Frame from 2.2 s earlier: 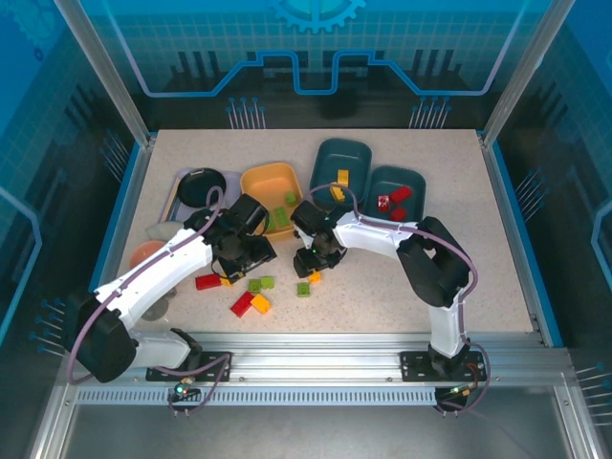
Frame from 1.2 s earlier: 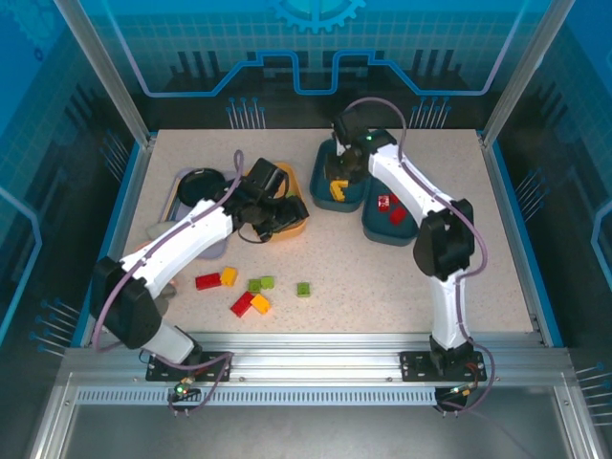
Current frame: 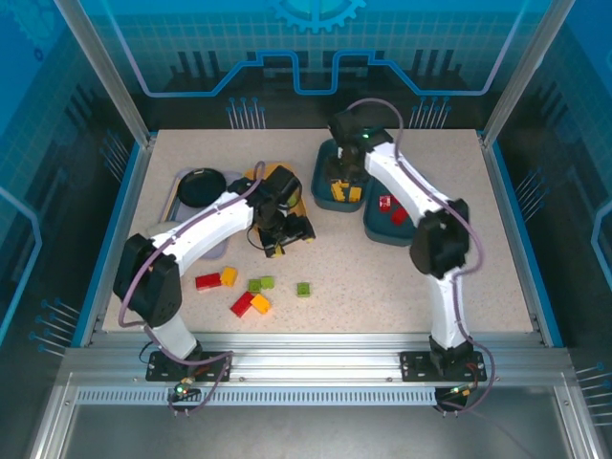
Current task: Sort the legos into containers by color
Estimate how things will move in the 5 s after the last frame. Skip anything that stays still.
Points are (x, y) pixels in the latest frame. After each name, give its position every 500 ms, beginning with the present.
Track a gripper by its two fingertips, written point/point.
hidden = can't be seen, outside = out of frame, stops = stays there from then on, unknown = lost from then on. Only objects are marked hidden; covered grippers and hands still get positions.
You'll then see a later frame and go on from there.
green lego brick: (303, 289) (303, 289) (303, 287) (291, 237) (281, 203) (291, 210) (295, 210) hidden (295, 210) (295, 210) hidden
robot's left gripper: (284, 253)/(308, 242) (290, 292)/(315, 288) (298, 295)/(309, 294) (284, 230)/(293, 226) (281, 212)/(289, 206) (285, 217)/(299, 207) (266, 199)/(285, 184) (222, 253)/(244, 238) (199, 284)/(222, 268) (203, 282)/(225, 266) (252, 254)/(273, 239)
robot's right gripper: (332, 179)/(352, 178) (340, 265)/(360, 260) (342, 270)/(360, 265) (331, 230)/(348, 227) (314, 207)/(331, 208) (312, 211)/(329, 213) (300, 222)/(319, 217) (263, 291)/(281, 274) (254, 317)/(269, 298) (262, 308)/(269, 300) (311, 218)/(320, 214)

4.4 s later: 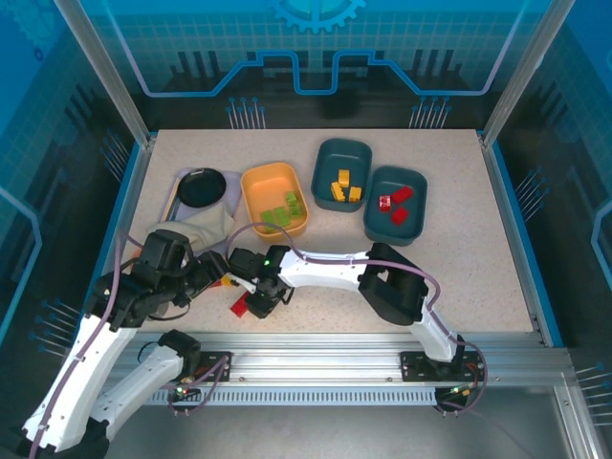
red lego brick: (243, 304) (243, 304) (243, 304) (243, 304) (243, 304) (243, 304) (243, 304) (243, 304) (239, 300) (253, 270) (339, 183)
robot's left gripper: (201, 284)/(223, 267) (240, 262)/(261, 247) (285, 216)/(306, 203) (285, 212)/(305, 199) (256, 225)/(278, 211) (199, 286)/(221, 267) (184, 306)/(204, 282) (181, 309)/(200, 285) (181, 309)/(200, 285) (193, 297)/(211, 275) (280, 229)/(301, 215)
robot's right gripper: (261, 310)/(267, 301) (296, 240)/(305, 236) (325, 172)/(334, 172) (324, 187)/(336, 188) (303, 190)/(321, 187) (252, 297)/(262, 271) (246, 314)/(241, 281) (242, 316)/(238, 292) (240, 311)/(239, 298) (237, 290)/(237, 280) (352, 179)/(361, 176)

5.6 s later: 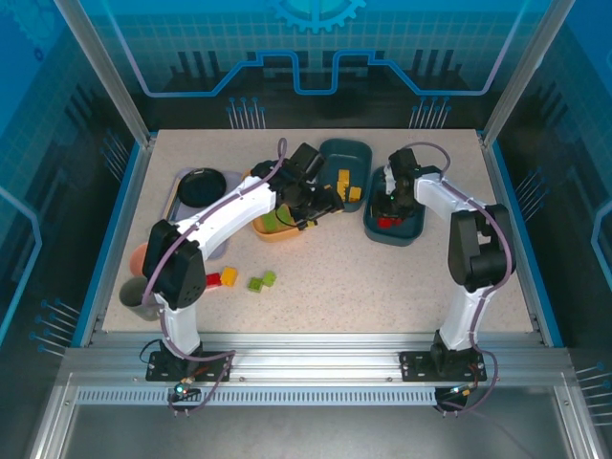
green lego brick: (269, 278) (269, 278) (269, 278) (269, 278) (269, 276) hidden hidden hidden (261, 204) stops
robot's left gripper: (317, 223)/(338, 212) (297, 240)/(321, 232) (265, 258)/(289, 260) (263, 272)/(280, 276) (265, 277)/(273, 279) (270, 219)/(279, 219) (260, 202)/(268, 200) (256, 205)/(275, 200) (224, 206)/(248, 191) (171, 275)/(194, 254) (157, 302)/(183, 281)
robot's right gripper: (377, 215)/(385, 216) (373, 215)/(393, 218) (328, 247)/(345, 240) (326, 284)/(339, 271) (326, 284)/(340, 272) (322, 257)/(338, 245) (311, 224)/(330, 219) (310, 233)/(329, 227) (262, 272)/(273, 250) (212, 297)/(215, 270) (205, 292)/(210, 267)

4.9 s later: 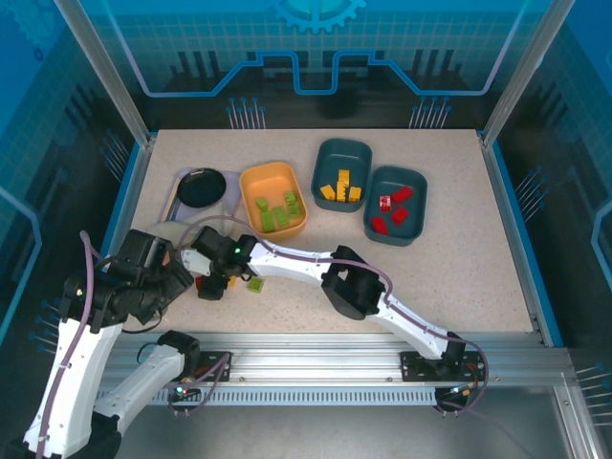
red lego brick: (208, 281) (208, 279) (233, 227) hidden (402, 226) (402, 230) stops
robot's left gripper: (157, 301)/(182, 280) (157, 303)/(184, 283) (165, 294)/(190, 274) (238, 241)/(260, 228) (301, 225)/(323, 218) (325, 224)/(345, 217) (327, 222)/(348, 214) (261, 219)/(283, 204) (220, 269)/(245, 258) (223, 278)/(247, 273) (233, 279)/(245, 276)
robot's right gripper: (204, 292)/(209, 266) (206, 286)/(209, 274) (215, 258)/(219, 249) (347, 176)/(357, 174) (396, 215)/(406, 217) (402, 230)/(411, 232) (394, 222)/(416, 228) (335, 218)/(364, 210) (302, 263)/(321, 242) (297, 260)/(316, 239) (296, 261)/(314, 241)

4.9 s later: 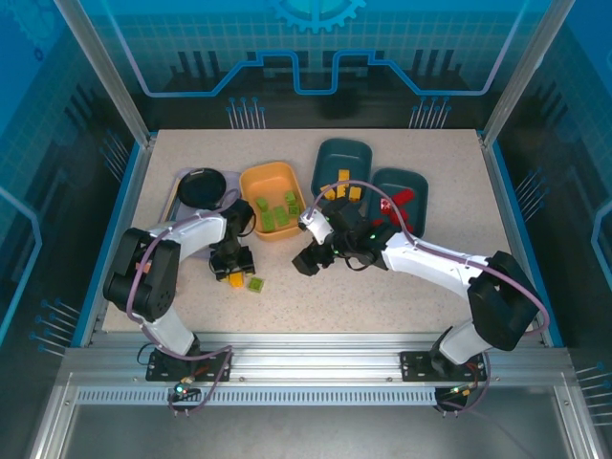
green lego brick: (255, 284) (255, 284) (255, 284) (255, 284) (255, 284) (255, 284) (255, 284) (256, 285) (259, 267) (263, 233) (266, 219)
yellow lego brick: (236, 278) (251, 249) (310, 176) (317, 171) (325, 166) (331, 163) stops
robot's left gripper: (230, 279)/(246, 276) (246, 248)/(256, 245) (304, 176)/(313, 172) (326, 167)/(338, 162) (319, 163)/(336, 156) (253, 263)/(279, 256) (248, 293)/(271, 274) (251, 295)/(262, 279) (253, 291)/(258, 283) (265, 207)/(272, 200) (271, 187)/(278, 181)
robot's right gripper: (296, 260)/(314, 241) (306, 241)/(327, 226) (341, 176)/(368, 178) (354, 178)/(381, 181) (354, 182)/(380, 183) (315, 236)/(337, 219) (302, 265)/(318, 245) (304, 269)/(319, 249) (305, 267)/(320, 247) (315, 214)/(337, 205) (325, 187)/(348, 185)

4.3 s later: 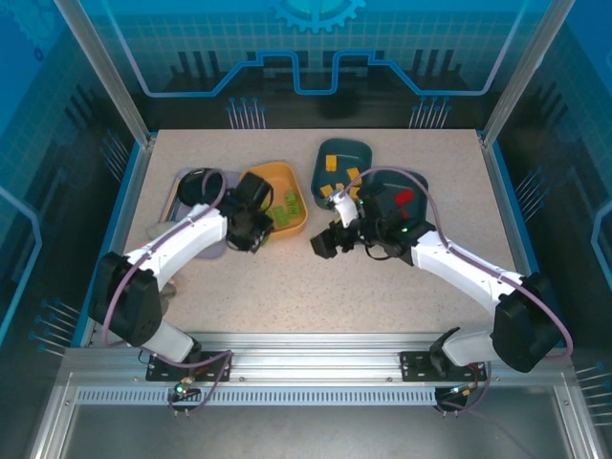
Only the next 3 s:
green lego brick: (262, 239) (265, 225) (268, 210) (271, 196) stops
robot's left gripper: (259, 245)/(265, 237) (269, 187)/(276, 181) (266, 197)/(279, 187) (248, 183)/(277, 163) (196, 227)/(233, 216) (180, 233)/(214, 225) (190, 217)/(222, 211)
robot's right gripper: (311, 242)/(330, 227) (321, 190)/(343, 186) (327, 190)/(350, 188) (339, 192)/(369, 186) (389, 204)/(427, 204) (402, 228)/(437, 225) (400, 213)/(433, 210)

